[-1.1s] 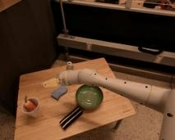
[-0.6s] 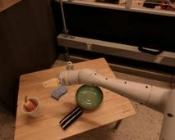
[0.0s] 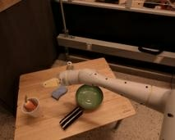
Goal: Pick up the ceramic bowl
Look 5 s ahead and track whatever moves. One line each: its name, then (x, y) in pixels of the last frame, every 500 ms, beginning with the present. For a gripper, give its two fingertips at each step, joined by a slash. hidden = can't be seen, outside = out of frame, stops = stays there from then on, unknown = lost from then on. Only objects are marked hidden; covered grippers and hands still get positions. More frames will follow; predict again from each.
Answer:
robot's right gripper: (44, 83)/(56, 73) (43, 83)/(56, 73) (44, 83)/(56, 73) (57, 80)/(69, 71) (81, 80)/(90, 72) (89, 85)/(98, 77) (92, 89)/(101, 81) (92, 89)/(102, 82) (91, 89)/(102, 82) (101, 92)/(114, 86) (100, 96)/(112, 92)

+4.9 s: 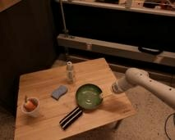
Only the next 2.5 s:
robot's right gripper: (101, 96)/(112, 91) (99, 96)/(107, 93) (97, 96)/(103, 94) (97, 97)/(102, 95) (96, 97)/(102, 95) (94, 98)/(102, 95)

